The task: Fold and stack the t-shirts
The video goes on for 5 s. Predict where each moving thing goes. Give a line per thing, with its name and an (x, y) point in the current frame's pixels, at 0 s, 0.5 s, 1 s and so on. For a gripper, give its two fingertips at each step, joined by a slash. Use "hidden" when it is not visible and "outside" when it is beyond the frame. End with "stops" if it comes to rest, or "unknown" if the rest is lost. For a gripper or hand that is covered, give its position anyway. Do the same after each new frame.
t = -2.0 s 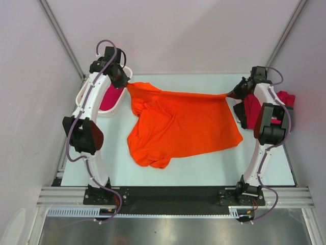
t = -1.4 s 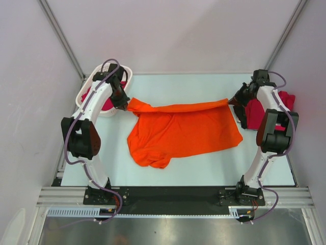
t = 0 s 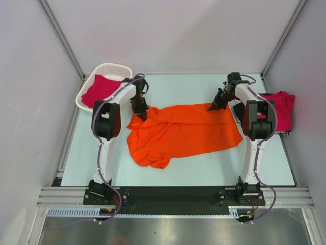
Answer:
robot's left gripper: (146, 121)/(146, 121) (150, 127)/(150, 127) (137, 113)/(153, 110) (130, 112)/(145, 108) (128, 111)/(143, 108) (126, 112)/(141, 107) (134, 110)/(134, 110) (134, 112)/(134, 112) (134, 112)/(135, 112) (126, 108)/(140, 104) (143, 111)/(143, 111)
robot's right gripper: (209, 110)/(209, 110) (209, 109)/(209, 109) (211, 106)/(214, 108) (218, 98)/(226, 103) (222, 96)/(231, 100) (223, 103)/(230, 106) (225, 102)/(225, 102) (225, 95)/(225, 95) (224, 95)/(224, 95) (223, 85)/(233, 91) (231, 85)/(231, 85)

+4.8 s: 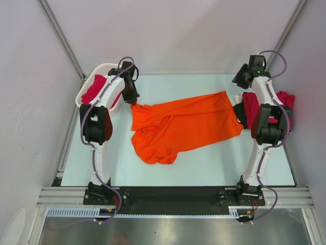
orange t-shirt: (183, 126) (183, 126) (180, 123) (178, 122) stops
robot's left gripper: (134, 105)/(134, 105) (151, 122)/(151, 122) (145, 116)/(145, 116) (138, 110)/(147, 107) (130, 117)/(145, 112) (138, 114)/(153, 111) (140, 116)/(151, 115) (147, 115)/(147, 115) (149, 113)/(149, 113) (139, 122)/(154, 124) (130, 130)/(148, 130)
robot's right gripper: (233, 82)/(237, 85) (227, 93)/(227, 93) (227, 98)/(227, 98) (225, 97)/(228, 99) (231, 115)/(240, 124) (229, 116)/(238, 125) (230, 113)/(239, 122) (229, 114)/(237, 123) (228, 112)/(236, 121) (228, 114)/(237, 123) (228, 127)/(237, 136)

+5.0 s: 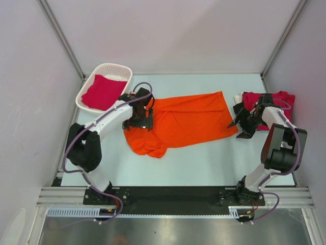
orange t-shirt: (177, 121) (177, 121) (177, 121) (177, 121) (177, 121) (176, 121) (176, 118) (175, 114) stops
robot's left gripper: (130, 130)/(148, 130) (139, 147)/(154, 148) (150, 149)/(163, 154) (155, 153)/(162, 157) (159, 155)/(159, 155) (155, 152)/(155, 152) (147, 139)/(147, 139) (142, 117)/(142, 117) (132, 114)/(146, 120) (128, 115)/(142, 120) (124, 118)/(139, 124)
robot's right gripper: (228, 127)/(237, 136) (230, 131)/(239, 140) (231, 134)/(241, 142) (233, 131)/(241, 138) (231, 130)/(235, 134) (231, 130)/(231, 130) (233, 127)/(233, 127) (231, 125)/(231, 125) (227, 113)/(227, 113) (220, 103)/(225, 107) (216, 96)/(222, 102)

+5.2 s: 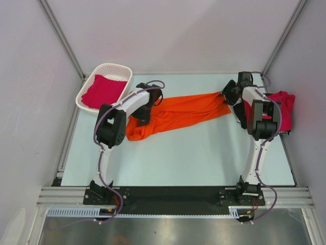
robot's left gripper: (123, 120)/(138, 125) (131, 123)/(138, 124) (137, 132)/(146, 133) (144, 135)/(145, 135) (135, 117)/(135, 117) (137, 109)/(143, 110) (124, 112)/(133, 111) (140, 117)/(140, 117) (141, 117)/(146, 117) (133, 115)/(147, 114) (132, 117)/(147, 117)
robot's right gripper: (218, 96)/(224, 102) (226, 84)/(233, 90) (226, 88)/(233, 94) (226, 88)/(233, 94) (228, 87)/(234, 93) (226, 87)/(233, 93) (231, 97)/(232, 98) (216, 104)/(216, 104) (216, 96)/(224, 101) (225, 86)/(237, 93) (228, 105)/(236, 115)

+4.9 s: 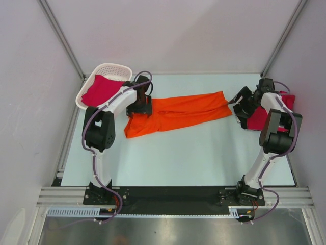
orange t-shirt: (174, 113) (174, 113) (174, 113) (174, 114) (174, 116) (175, 118) (177, 123) (178, 127) stops
robot's left gripper: (133, 118)/(147, 117) (132, 117)/(146, 117) (129, 117)/(144, 117) (123, 111)/(138, 109) (128, 105)/(143, 103) (136, 104)/(142, 103) (138, 104)/(140, 104) (130, 107)/(143, 104) (126, 116)/(140, 114) (123, 116)/(137, 114) (124, 123)/(138, 120)
robot's right gripper: (228, 104)/(236, 114) (222, 115)/(229, 126) (216, 110)/(222, 119) (217, 114)/(217, 114) (218, 125)/(218, 125) (217, 136)/(217, 136) (216, 148)/(216, 148) (214, 126)/(231, 134) (197, 105)/(210, 109) (184, 93)/(194, 97) (170, 105)/(178, 110)

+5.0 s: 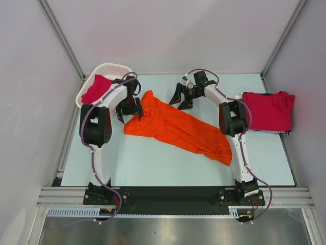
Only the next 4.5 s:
orange t-shirt: (179, 128) (178, 128) (181, 126) (191, 117) (201, 109) (203, 107) (203, 107) (203, 107) (202, 108) (198, 111)
robot's left gripper: (124, 123)/(138, 120) (123, 126)/(137, 122) (122, 120)/(136, 115) (125, 120)/(139, 115) (154, 111)/(154, 111) (194, 132)/(206, 127) (193, 143)/(206, 138) (203, 147)/(212, 144) (203, 147)/(203, 147) (186, 150)/(186, 150)
robot's right gripper: (169, 105)/(178, 110) (169, 117)/(169, 117) (172, 111)/(172, 111) (203, 91)/(203, 91) (210, 92)/(214, 95) (227, 105)/(233, 109) (228, 134)/(234, 138) (231, 138)/(238, 142) (231, 138)/(231, 138) (220, 149)/(220, 149)

